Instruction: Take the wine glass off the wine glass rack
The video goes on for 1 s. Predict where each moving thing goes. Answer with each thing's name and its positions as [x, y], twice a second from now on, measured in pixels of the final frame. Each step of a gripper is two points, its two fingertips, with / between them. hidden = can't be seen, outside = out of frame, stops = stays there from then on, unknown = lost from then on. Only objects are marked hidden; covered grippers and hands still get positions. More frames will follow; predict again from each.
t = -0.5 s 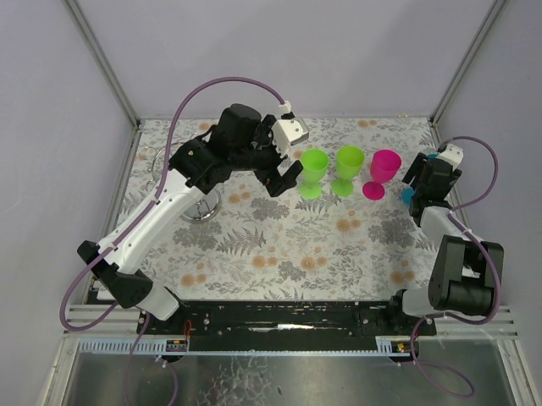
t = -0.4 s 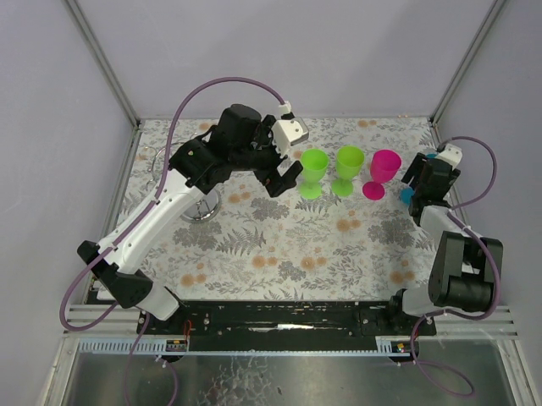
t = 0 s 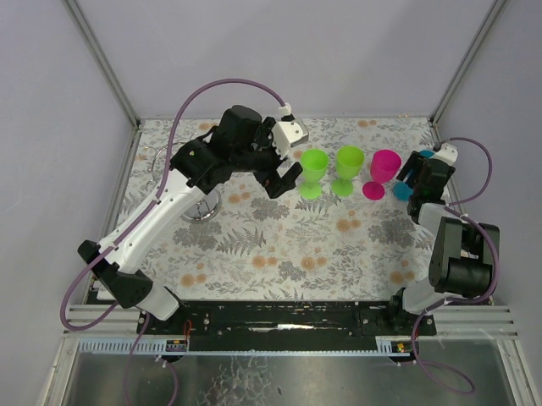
robot's right gripper: [408, 167]/[430, 177] [405, 166]/[432, 176] [410, 158]/[438, 168]

